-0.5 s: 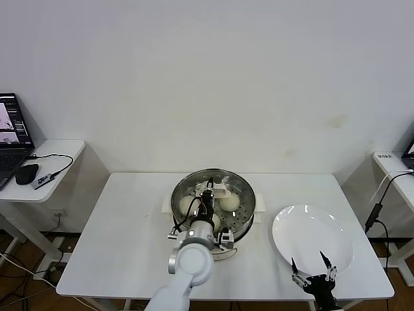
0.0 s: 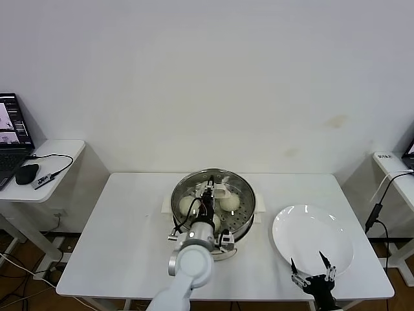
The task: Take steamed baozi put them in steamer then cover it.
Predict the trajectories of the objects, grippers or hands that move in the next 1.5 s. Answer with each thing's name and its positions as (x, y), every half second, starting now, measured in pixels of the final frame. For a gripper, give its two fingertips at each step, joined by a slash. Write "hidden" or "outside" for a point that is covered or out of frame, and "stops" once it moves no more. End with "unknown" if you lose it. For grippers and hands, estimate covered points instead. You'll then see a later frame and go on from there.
robot's left gripper: (214, 164)/(214, 168) (215, 162)/(217, 179) (181, 176)/(199, 196) (124, 214)/(156, 221)

